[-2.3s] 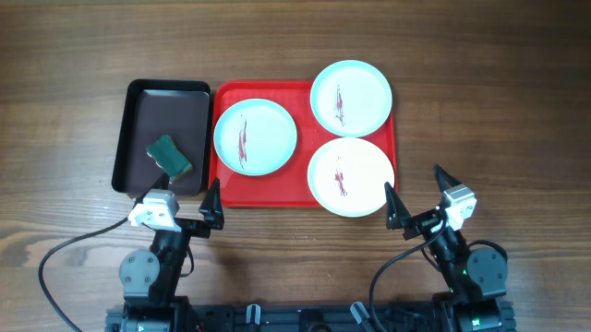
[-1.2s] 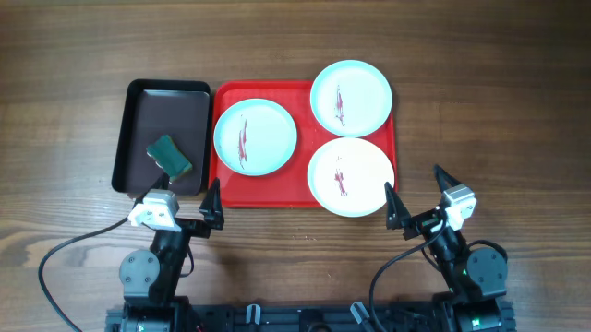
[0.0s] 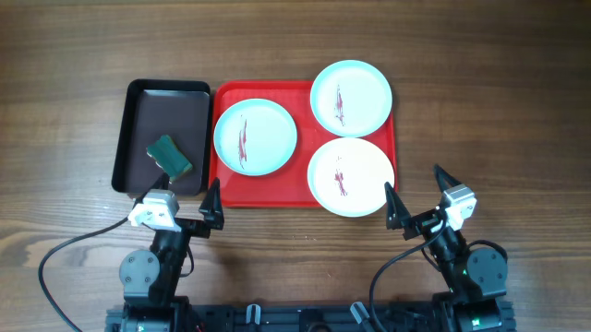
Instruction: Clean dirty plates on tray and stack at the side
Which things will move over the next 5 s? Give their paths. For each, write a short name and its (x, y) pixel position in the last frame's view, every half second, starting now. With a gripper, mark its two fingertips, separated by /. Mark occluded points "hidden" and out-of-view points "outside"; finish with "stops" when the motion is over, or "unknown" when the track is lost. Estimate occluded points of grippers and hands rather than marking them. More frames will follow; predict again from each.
green and yellow sponge: (169, 157) (169, 157) (169, 157) (169, 157) hidden (169, 157) (169, 158) (169, 160) (171, 160) (174, 152) (176, 144)
robot's left gripper: (168, 174)/(214, 178) (168, 173)/(214, 178) (172, 175)/(219, 180) (169, 163)/(216, 159) (176, 163)/(222, 152) (155, 155)/(195, 136) (153, 150)/(187, 132) (157, 158)/(181, 147) (158, 158)/(175, 149) (171, 156)/(171, 156) (172, 152)/(172, 152)
robot's right gripper: (387, 183)/(432, 166) (385, 184)/(429, 165) (379, 189)/(422, 162) (373, 158)/(414, 137) (359, 107)/(399, 96) (297, 100)/(327, 94) (280, 116)/(302, 114) (282, 116)/(303, 114) (282, 116)/(303, 114) (282, 116)/(304, 114) (285, 121)/(305, 119)

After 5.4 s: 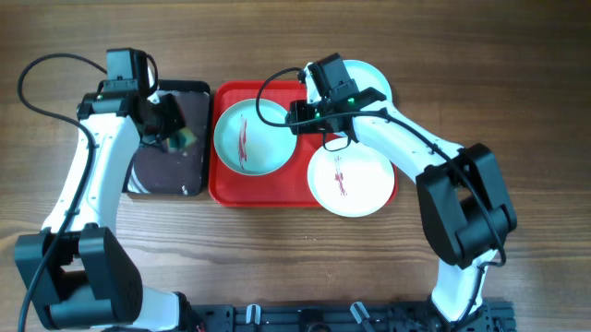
green and yellow sponge: (178, 137) (187, 128) (207, 121) (237, 128) (248, 146) (252, 140) (251, 133) (270, 140) (278, 130) (267, 131) (256, 132)
robot's left gripper: (172, 124)/(172, 124) (175, 117)/(175, 117) (198, 109)/(198, 109) (248, 116)/(248, 116) (245, 144)/(245, 144) (259, 131)/(260, 131) (236, 130)/(236, 130) (282, 136)/(282, 136) (263, 123)/(263, 123) (246, 123)/(246, 123) (244, 130)/(244, 130)
robot's right gripper: (287, 121)/(303, 120) (290, 126)/(302, 126) (296, 132)/(297, 132) stops

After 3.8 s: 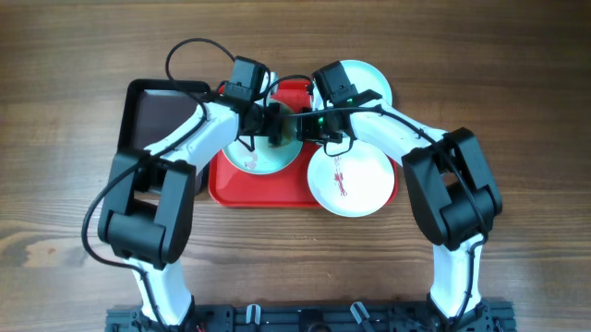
green and yellow sponge: (283, 130) (271, 131) (260, 132) (262, 128) (274, 145) (281, 146) (274, 140) (260, 144) (274, 141) (274, 125) (281, 136)
robot's left gripper: (273, 122)/(274, 122) (250, 127)/(250, 127) (244, 128)/(244, 128) (251, 116)/(251, 116) (265, 148)/(266, 148) (283, 149)/(283, 149) (240, 135)/(240, 135) (245, 140)/(245, 140) (285, 135)/(285, 135) (248, 126)/(248, 126) (268, 146)/(268, 146)

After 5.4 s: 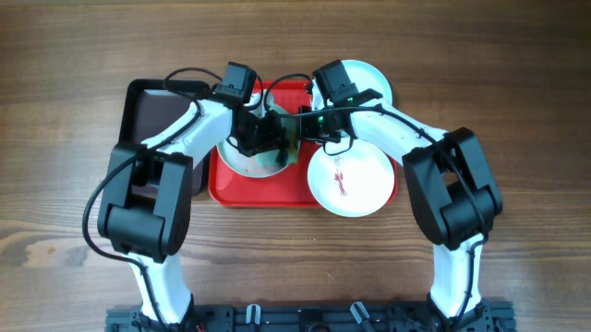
light blue plate: (259, 139) (255, 136) (260, 138) (258, 135) (257, 134) (254, 135) (288, 125) (308, 132) (307, 120) (299, 102) (292, 96)
green and yellow sponge: (287, 144) (254, 144) (268, 150) (255, 124) (246, 113) (237, 116) (235, 115) (234, 117) (232, 118) stops
robot's left gripper: (285, 144)/(285, 144) (239, 140)/(239, 140) (264, 149)/(265, 149) (255, 131)/(255, 131) (238, 110)/(238, 110) (231, 113)/(231, 113) (228, 113)/(228, 113) (225, 115)/(225, 115) stops
robot's right gripper: (296, 134)/(297, 134) (293, 135)/(294, 135) (298, 133)/(298, 133) (297, 134)/(297, 134) (292, 131)/(295, 131) (294, 136)/(294, 136) (332, 122)/(333, 122) (345, 126)/(345, 126) (337, 119)/(338, 119) (331, 98)/(331, 98) (331, 94)/(331, 94)

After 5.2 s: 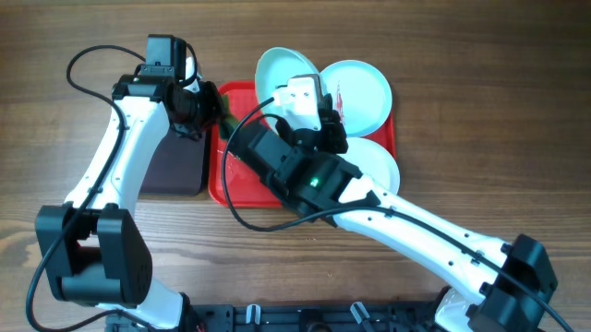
light blue plate: (290, 93) (276, 122) (263, 145) (263, 145) (261, 143) (262, 128) (265, 125) (264, 119) (266, 120) (269, 122) (263, 127)
green and yellow sponge: (227, 118) (227, 118) (226, 119) (228, 116) (227, 116) (233, 118) (240, 129) (242, 129) (251, 130) (260, 131) (242, 113)
robot's left gripper: (221, 115)/(221, 115) (219, 115)/(219, 115) (219, 115)/(219, 115) (219, 113)/(219, 113) (219, 113)/(219, 113) (225, 115)/(225, 115) (236, 123)/(236, 123) (232, 123)/(232, 123) (246, 109)/(246, 109) (260, 131)/(260, 131) (241, 103)/(241, 103)
robot's right gripper: (328, 97)/(328, 97) (309, 113)/(310, 113) (286, 135)/(300, 132) (288, 120)/(302, 113) (288, 124)/(294, 121) (301, 125)/(302, 125) (303, 126)/(303, 126) (303, 126)/(303, 126) (303, 126)/(303, 126) (306, 124)/(306, 124) (298, 134)/(299, 134)

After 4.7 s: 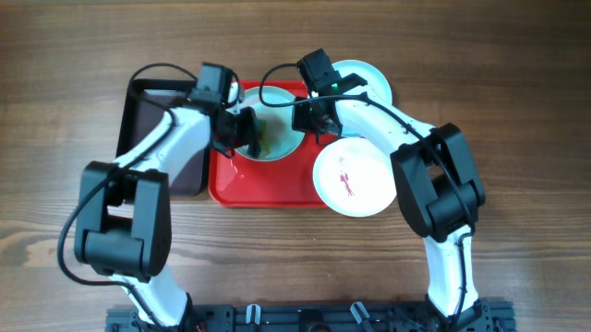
light blue plate: (266, 124) (260, 130) (271, 141) (304, 119) (307, 105) (312, 90) (308, 100) (340, 101) (406, 101) (444, 115) (439, 130)
green and yellow sponge: (258, 135) (232, 99) (226, 102) (231, 105) stops
robot's left gripper: (256, 135)/(256, 135) (227, 95)/(227, 95) (221, 99)/(221, 99) (224, 102)/(224, 102) stops
robot's right gripper: (303, 126)/(303, 126) (290, 137)/(301, 138) (303, 145)/(303, 145) (348, 106)/(349, 106) (334, 99)/(334, 99) (338, 85)/(338, 85) (331, 93)/(331, 93) (380, 99)/(380, 99) (486, 94)/(486, 95) (480, 138)/(480, 138) (466, 153)/(475, 159)

